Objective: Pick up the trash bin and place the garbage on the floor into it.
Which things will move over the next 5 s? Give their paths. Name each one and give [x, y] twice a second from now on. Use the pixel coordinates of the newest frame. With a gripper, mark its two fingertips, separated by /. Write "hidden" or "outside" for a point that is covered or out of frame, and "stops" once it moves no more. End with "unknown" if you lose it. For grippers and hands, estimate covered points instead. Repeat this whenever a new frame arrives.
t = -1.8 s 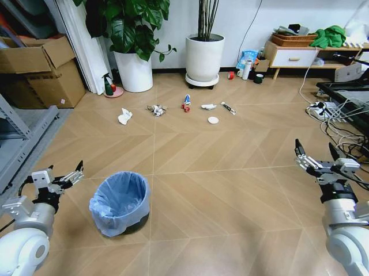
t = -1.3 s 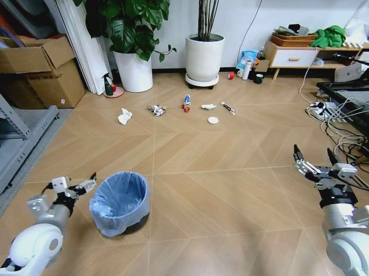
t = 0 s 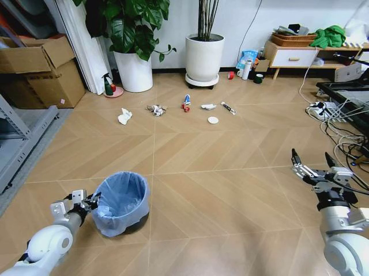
trash bin with blue liner: [120, 204] [107, 190] [95, 173] [93, 169] [95, 170] stops
crumpled white tissue: [125, 116] [125, 116] [125, 116] [124, 117] [124, 119] [127, 120] [130, 124] [133, 128] [137, 134] [140, 141] [147, 153]
crumpled gray-brown paper: [157, 110] [157, 110] [157, 110] [156, 111] [157, 112] [160, 114] [163, 117] [167, 120] [172, 126] [176, 132] [185, 142]
round white cup lid: [213, 120] [213, 120] [213, 120] [213, 121] [214, 122] [218, 124] [223, 127] [228, 131] [236, 138] [243, 145] [258, 158]
robot's left gripper: [94, 195]/[99, 194] [89, 183]/[90, 183] [61, 162]/[61, 162] [64, 162]/[64, 162] [65, 163]/[65, 163] stops
robot's right gripper: [324, 153]/[296, 151] [328, 154]/[298, 153] [330, 161]/[300, 159] [332, 162]/[302, 160] [333, 161]/[303, 159] stops

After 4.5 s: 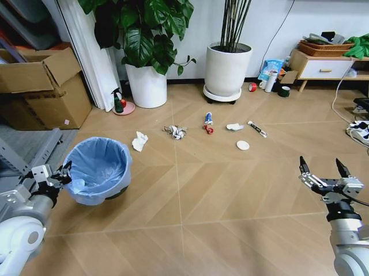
trash bin with blue liner: [97, 171] [97, 171] [97, 171] [97, 170] [97, 170] [97, 171] [100, 176] [101, 180] stops
crumpled white tissue: [140, 141] [147, 153] [155, 165] [165, 179] [173, 196] [175, 216] [175, 221] stops
crumpled gray-brown paper: [176, 132] [185, 142] [194, 152] [205, 164] [216, 178] [221, 194] [222, 198] stops
round white cup lid: [243, 145] [258, 158] [273, 170] [292, 184] [311, 201] [324, 220] [327, 225] stops
robot's left gripper: [68, 163]/[68, 163] [68, 164]/[68, 164] [67, 163]/[68, 163] [67, 163]/[67, 163] [68, 162]/[68, 162] [68, 163]/[69, 163] [72, 166]/[72, 166] [72, 173]/[72, 173] stops
robot's right gripper: [334, 160]/[304, 159] [335, 160]/[304, 159] [336, 159]/[305, 158] [336, 159]/[305, 158] [335, 158]/[304, 158] [324, 162]/[295, 162] [263, 176]/[244, 178] [209, 195]/[195, 201] [197, 197]/[189, 210] [175, 205]/[168, 219] [176, 208]/[168, 221]

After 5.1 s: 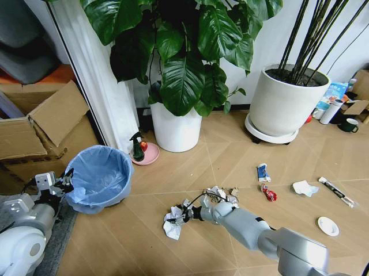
trash bin with blue liner: [99, 179] [101, 181] [104, 184] [114, 190] [121, 194] [122, 189] [122, 186] [119, 186] stops
crumpled white tissue: [174, 223] [172, 213] [170, 204] [155, 153] [130, 159] [122, 177] [137, 194] stops
robot's left gripper: [70, 171]/[70, 170] [69, 170]/[70, 170] [76, 173]/[76, 173] [89, 177]/[89, 177] [97, 179]/[97, 179] [97, 175]/[97, 175] [96, 173]/[96, 173] [93, 173]/[93, 173] stops
robot's right gripper: [175, 208]/[168, 220] [172, 211]/[170, 216] [171, 201]/[171, 201] [158, 142]/[158, 142] [128, 148]/[128, 148] [118, 164]/[120, 169] [124, 156]/[127, 175] [194, 145]/[181, 156] [240, 185]/[224, 184] [240, 200]/[224, 196] [231, 203]/[217, 201]

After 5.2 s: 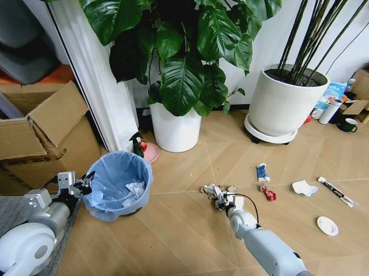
trash bin with blue liner: [118, 186] [117, 186] [119, 189] [123, 193] [126, 196] [130, 196] [133, 197] [132, 197] [127, 197] [123, 196] [121, 197]
crumpled white tissue: [134, 194] [133, 194] [134, 197] [138, 202] [141, 204] [145, 205] [147, 207] [146, 207] [142, 206] [138, 204] [136, 204]
crumpled gray-brown paper: [219, 197] [220, 193] [214, 175] [173, 140] [139, 140] [134, 172] [135, 182] [135, 184] [132, 190] [129, 195] [128, 198]
robot's left gripper: [91, 173]/[92, 173] [91, 173]/[91, 173] [93, 176]/[93, 176] [97, 181]/[98, 181] [100, 182]/[100, 182] [105, 181]/[106, 181] [109, 182]/[109, 182] [111, 183]/[111, 183] [107, 184]/[107, 184] [96, 182]/[96, 182] [95, 186]/[95, 186]
robot's right gripper: [226, 201]/[216, 200] [222, 200]/[222, 200] [221, 181]/[221, 181] [182, 143]/[182, 143] [147, 141]/[147, 141] [140, 173]/[140, 173] [148, 177]/[148, 183] [143, 171]/[143, 189] [160, 147]/[152, 163] [217, 143]/[204, 151] [271, 166]/[254, 171]

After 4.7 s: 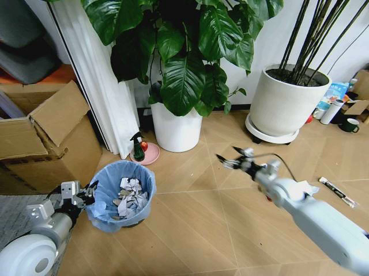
round white cup lid: hidden hidden [328, 226] [328, 227] [327, 229] hidden [296, 235] [284, 237] [277, 243] [279, 251] [281, 254]
robot's left gripper: [94, 183]/[95, 183] [94, 188]/[94, 188] [94, 187]/[94, 187] [94, 188]/[95, 188] stops
robot's right gripper: [237, 150]/[223, 156] [289, 180]/[270, 184] [298, 190]/[279, 190] [297, 190]/[278, 190] [297, 191]/[278, 190] [297, 190]/[278, 190] [297, 190]/[278, 190] [295, 191]/[277, 191] [293, 191]/[274, 192] [289, 191]/[271, 193] [289, 206]/[270, 208]

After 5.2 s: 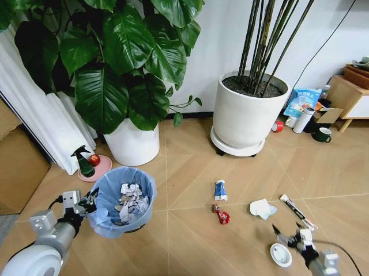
trash bin with blue liner: [122, 202] [123, 201] [122, 201] [122, 202] [122, 203] [125, 204] [135, 206] [145, 204] [151, 204] [151, 202] [148, 200]
crumpled white tissue: [138, 208] [138, 206] [137, 206] [138, 208] [138, 209] [141, 211] [148, 214] [157, 212] [162, 212] [163, 211] [160, 209]
crumpled gray-brown paper: [130, 203] [130, 202] [129, 202] [129, 203] [130, 204] [133, 206] [141, 207] [151, 205] [157, 205] [157, 204] [154, 203]
round white cup lid: [281, 255] [281, 255] [281, 255] [282, 256] [283, 257] [281, 243] [258, 197] [212, 169] [171, 171] [155, 180] [158, 192]
robot's left gripper: [96, 190]/[96, 190] [97, 188]/[97, 188] [95, 189]/[95, 189] [94, 189]/[94, 189] [96, 191]/[96, 191] [100, 191]/[100, 191] [114, 193]/[114, 193] [123, 189]/[123, 189] [130, 186]/[130, 186] [131, 185]/[131, 185] [126, 184]/[126, 184]
robot's right gripper: [294, 224]/[274, 226] [310, 261]/[287, 260] [305, 261]/[283, 258] [296, 256]/[282, 255] [291, 257]/[286, 257] [290, 257]/[290, 257] [267, 183]/[266, 183] [216, 158]/[216, 158] [172, 162]/[172, 162] [154, 177]/[153, 181] [163, 167]/[159, 182]

